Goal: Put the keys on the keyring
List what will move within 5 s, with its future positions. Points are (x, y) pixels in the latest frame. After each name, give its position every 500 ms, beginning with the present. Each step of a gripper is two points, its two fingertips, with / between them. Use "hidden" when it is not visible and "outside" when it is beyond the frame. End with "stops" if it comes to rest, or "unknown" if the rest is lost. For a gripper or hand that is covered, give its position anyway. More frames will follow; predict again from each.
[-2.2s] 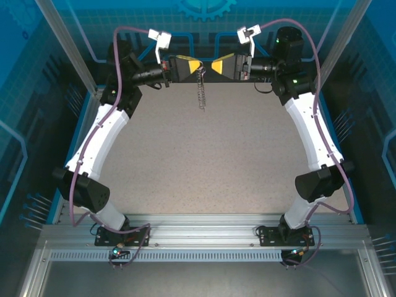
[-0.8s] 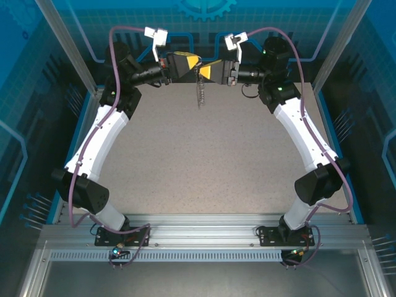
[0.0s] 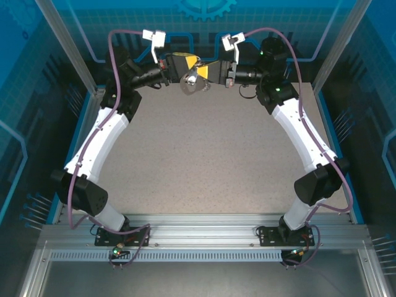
silver keyring: (197, 60) (192, 58) (192, 57) (192, 56) (191, 56) (191, 56) (191, 55) (201, 58) (211, 66) (214, 78) (211, 88)
metal plate with small rings: (194, 80) (188, 70) (189, 76) (195, 84) (193, 83) (187, 77) (188, 77) (200, 80) (209, 87) (209, 97) (206, 113)
black-headed key: (194, 74) (187, 72) (193, 71) (195, 71) (193, 70) (192, 69) (192, 69) (202, 70) (213, 78) (216, 89) (210, 99)
robot's left gripper: (195, 58)/(195, 58) (191, 56)/(191, 56) (191, 56)/(191, 56) (189, 55)/(190, 55) (189, 54)/(189, 54) (189, 54)/(189, 54) (189, 53)/(189, 53) (189, 53)/(191, 54) (194, 56)/(197, 59) (200, 73)/(202, 77) (206, 87)/(208, 90)
robot's right gripper: (198, 72)/(198, 72) (190, 71)/(190, 71) (213, 70)/(214, 70) (207, 48)/(209, 47) (194, 54)/(196, 54) (193, 55)/(194, 55) (192, 54)/(192, 54) (201, 60)/(201, 60) (217, 61)/(217, 61) (217, 76)/(217, 76) (211, 88)/(211, 88)

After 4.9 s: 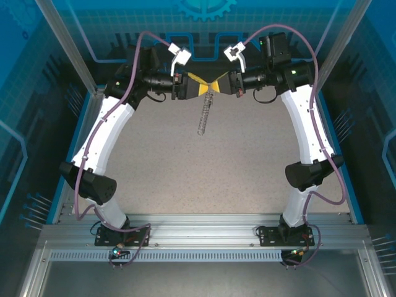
silver keyring: (211, 88) (210, 90) (208, 90) (206, 86) (206, 85) (207, 83) (208, 77) (208, 65) stops
metal plate with small rings: (205, 113) (209, 113) (208, 109) (204, 109) (206, 106) (208, 103) (209, 99) (204, 92) stops
black-headed key: (210, 99) (210, 100) (211, 100) (207, 97) (209, 96) (210, 94) (210, 88) (209, 77) stops
robot's left gripper: (206, 85)/(208, 89) (206, 88)/(208, 92) (198, 80)/(201, 84) (201, 82)/(203, 86) (206, 86)/(207, 88) (207, 86)/(207, 86) (208, 78)/(208, 78) (207, 66)/(207, 66) stops
robot's right gripper: (211, 87)/(211, 87) (211, 89)/(211, 89) (210, 89)/(210, 89) (208, 85)/(208, 85) (208, 84)/(208, 84) (208, 84)/(208, 84) (223, 76)/(224, 74) (218, 74)/(219, 72) (212, 74)/(213, 73) (211, 72)/(211, 71) (210, 71)/(210, 71)

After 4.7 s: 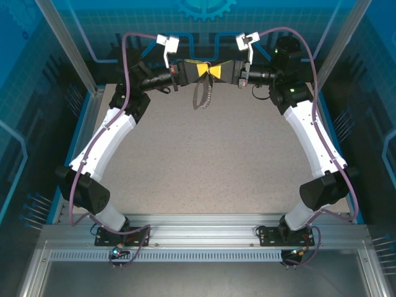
metal plate with small rings: (203, 90) (203, 89) (203, 88) (203, 87) (202, 87) (204, 85) (203, 85) (201, 85) (196, 82) (203, 77) (204, 83)
black-headed key: (210, 77) (209, 75) (208, 74) stops
robot's right gripper: (211, 71)/(211, 71) (210, 71)/(210, 70) (208, 77)/(209, 77) (205, 80)/(205, 80) (206, 82)/(206, 82) (215, 90)/(220, 87) (207, 85)/(216, 81) (204, 76)/(209, 74) (204, 79)/(204, 79) (198, 78)/(198, 78) (228, 65)/(233, 65)

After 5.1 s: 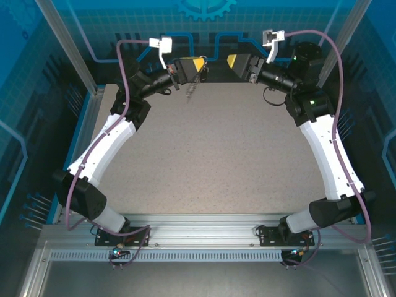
silver keyring: (204, 59) (203, 58) (203, 58) (203, 58) (204, 58) (208, 55) (213, 53) (214, 63) (212, 74) (210, 79) (209, 78)
metal plate with small rings: (195, 83) (209, 80) (205, 81) (202, 82) (199, 82) (207, 80) (214, 78) (217, 89) (213, 99) (209, 102) (210, 101)
black-headed key: (204, 72) (207, 71) (206, 71) (206, 72) (205, 72) (210, 69) (215, 66) (217, 75) (214, 85) (211, 90) (211, 89)
robot's left gripper: (202, 60)/(203, 60) (202, 58)/(202, 58) (202, 58)/(202, 58) (203, 58)/(203, 58) (203, 58)/(203, 58) (203, 58)/(203, 58) (196, 55)/(199, 56) (191, 51)/(194, 54) (203, 71)/(204, 73) (206, 77)/(207, 80) (205, 75)/(207, 79)
robot's right gripper: (229, 59)/(234, 60) (212, 54)/(215, 56) (208, 54)/(211, 56) (210, 53)/(212, 54) (207, 55)/(208, 56) (205, 56)/(205, 56) (213, 54)/(213, 54) (216, 59)/(216, 59) (214, 74)/(214, 74) (211, 78)/(211, 78) (212, 78)/(212, 78)

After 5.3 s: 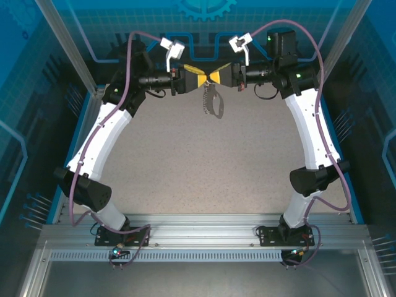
silver keyring: (210, 78) (209, 75) (209, 75) (210, 74) (212, 72) (213, 67) (212, 60) (212, 56) stops
metal plate with small rings: (213, 100) (213, 98) (213, 98) (216, 97) (218, 94) (217, 88) (215, 83) (208, 82) (198, 82) (204, 79) (208, 80)
black-headed key: (212, 89) (211, 87) (211, 86) (212, 86) (215, 82) (218, 77) (218, 71) (214, 68) (209, 68) (210, 68) (213, 68)
robot's left gripper: (203, 74)/(206, 78) (208, 75)/(209, 78) (208, 73)/(210, 76) (210, 75)/(210, 76) (213, 75)/(213, 75) (211, 65)/(211, 65) (210, 60)/(210, 60) (210, 56)/(210, 56) stops
robot's right gripper: (212, 77)/(212, 77) (211, 75)/(211, 75) (211, 74)/(211, 74) (211, 74)/(211, 74) (221, 75)/(224, 74) (211, 93)/(213, 93) (234, 82)/(237, 82) (232, 65)/(237, 65) (213, 69)/(217, 67) (212, 69)/(215, 68) (205, 79)/(205, 79)

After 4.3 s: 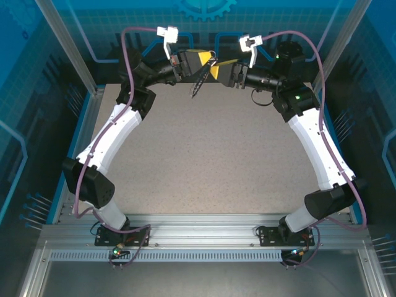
metal plate with small rings: (203, 79) (206, 80) (210, 81) (213, 82) (211, 83) (209, 83) (211, 79) (213, 75) (212, 82) (209, 78) (207, 79)
black-headed key: (209, 67) (212, 68) (214, 68) (217, 68) (217, 68) stops
robot's right gripper: (212, 70)/(216, 68) (211, 71)/(211, 71) (218, 86)/(218, 86) (242, 57)/(245, 55) (218, 60)/(219, 58) (217, 77)/(219, 75) (215, 76)/(219, 72) (216, 73)/(222, 69) (218, 73)/(227, 69) (216, 71)/(224, 63) (214, 71)/(218, 66)

